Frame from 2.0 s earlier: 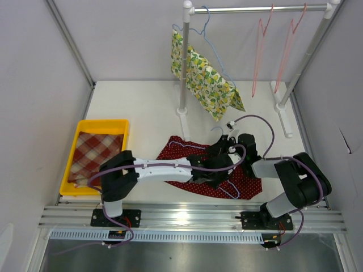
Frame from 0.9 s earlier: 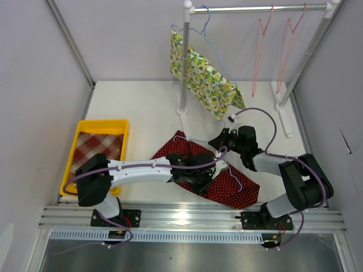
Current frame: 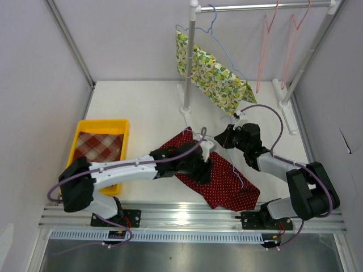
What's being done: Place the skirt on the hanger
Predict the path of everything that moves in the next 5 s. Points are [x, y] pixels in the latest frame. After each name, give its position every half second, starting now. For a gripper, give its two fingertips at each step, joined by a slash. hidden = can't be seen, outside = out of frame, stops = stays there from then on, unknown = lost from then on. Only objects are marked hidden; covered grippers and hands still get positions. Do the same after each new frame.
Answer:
red polka-dot skirt: [208, 171] [208, 171] [208, 171] [208, 171] [208, 171] [206, 171] [203, 171] [201, 170] [197, 162] [193, 152] [194, 149]
light blue wire hanger: [218, 149] [218, 149] [218, 149] [218, 149] [218, 149] [217, 149] [213, 148] [214, 146] [211, 139] [208, 131] [209, 129]
robot's left gripper: [202, 174]/[210, 180] [169, 151]/[179, 149] [168, 152]/[178, 149] [173, 152]/[174, 152] [171, 151]/[171, 151] [164, 154]/[164, 154] [156, 157]/[156, 157] [156, 158]/[156, 158] [158, 157]/[158, 157] [159, 144]/[159, 144] [152, 138]/[152, 138]
robot's right gripper: [216, 137]/[216, 137] [216, 137]/[216, 137] [216, 137]/[216, 137] [216, 137]/[216, 137] [215, 137]/[215, 137] [214, 137]/[214, 137] [209, 136]/[209, 136] [211, 134]/[211, 134] [204, 123]/[204, 123] [199, 114]/[199, 114] [200, 117]/[200, 117]

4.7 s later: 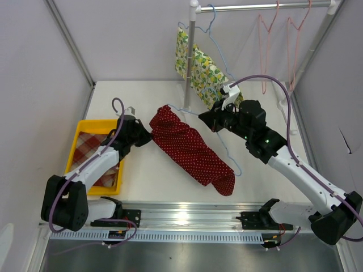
red polka-dot skirt: [192, 150] [196, 149] [191, 143] [191, 144] [193, 145] [193, 145] [198, 147] [200, 145] [204, 147] [213, 155] [241, 173]
light blue wire hanger: [208, 129] [209, 129] [204, 123] [203, 122] [204, 122] [204, 122] [204, 118] [205, 117] [212, 120] [227, 131] [253, 143]
robot's left gripper: [152, 137]/[152, 137] [150, 142]/[156, 140] [176, 147]/[185, 151] [199, 160]/[211, 169] [206, 160]/[216, 168] [213, 163]/[213, 163] [213, 171]/[213, 171] [211, 176]/[211, 176] [194, 160]/[206, 169] [148, 119]/[160, 118] [175, 108]/[188, 110]
robot's right gripper: [200, 115]/[200, 115] [199, 115]/[199, 115] [194, 107]/[194, 107] [193, 107]/[193, 107] [194, 106]/[194, 106] [194, 105]/[194, 105] [197, 101]/[197, 101] [197, 100]/[197, 100] [202, 101]/[202, 101] [219, 113]/[219, 113] [245, 122]/[245, 122]

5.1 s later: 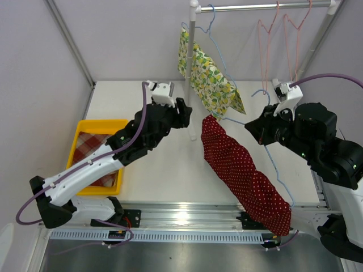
red polka-dot skirt: [244, 175] [253, 173] [256, 159] [250, 143] [242, 117] [237, 83] [234, 65] [226, 68] [220, 70] [226, 77] [225, 78]
light blue wire hanger: [255, 144] [266, 142] [267, 130] [261, 115] [255, 92] [249, 62] [242, 46] [232, 47] [226, 48] [229, 50] [229, 50]
robot's left gripper: [177, 106]/[191, 108] [191, 106]/[204, 109] [183, 111]/[196, 114] [178, 115]/[191, 118] [176, 115]/[189, 118] [173, 119]/[185, 123] [172, 120]/[184, 124] [172, 121]/[184, 125] [170, 123]/[183, 126] [168, 123]/[181, 127] [166, 124]/[179, 128]
robot's right gripper: [246, 124]/[246, 124] [261, 125]/[261, 125] [270, 105]/[270, 105] [252, 94]/[252, 94] [252, 74]/[252, 74] [249, 37]/[249, 37] [245, 21]/[245, 21] [226, 31]/[226, 31] [222, 33]/[225, 32] [222, 40]/[243, 39] [237, 72]/[259, 75]

